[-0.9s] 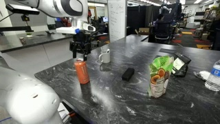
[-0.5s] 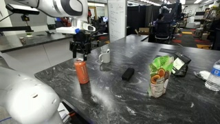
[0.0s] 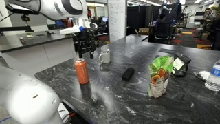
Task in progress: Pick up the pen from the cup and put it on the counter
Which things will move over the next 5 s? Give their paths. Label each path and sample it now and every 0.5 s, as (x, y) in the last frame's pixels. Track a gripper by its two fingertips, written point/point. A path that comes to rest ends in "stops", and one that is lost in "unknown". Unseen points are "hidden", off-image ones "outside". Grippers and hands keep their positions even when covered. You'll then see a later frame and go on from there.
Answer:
pen with black cap: (104, 55) (104, 55) (104, 55) (104, 55) (104, 55) (104, 55) (104, 55) (104, 55) (103, 54) (103, 48) (104, 43)
gripper: (92, 58)/(82, 58) (100, 53)/(90, 54) (104, 49)/(96, 48) (104, 49)/(95, 48) (101, 47)/(92, 48) (104, 46)/(95, 48) (106, 46)/(97, 48) (104, 49)/(99, 49) (102, 49)/(101, 49) (103, 44)/(102, 44) (102, 34)/(101, 34)

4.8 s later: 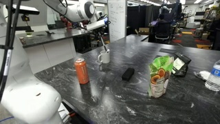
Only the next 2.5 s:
pen with black cap: (103, 43) (106, 41) (110, 47) (114, 58) (114, 64) (112, 67)
gripper: (102, 38)/(101, 39) (104, 31)/(103, 32) (111, 40)/(110, 40) (116, 51)/(115, 51) (116, 53)/(111, 53) (109, 47)/(101, 46)

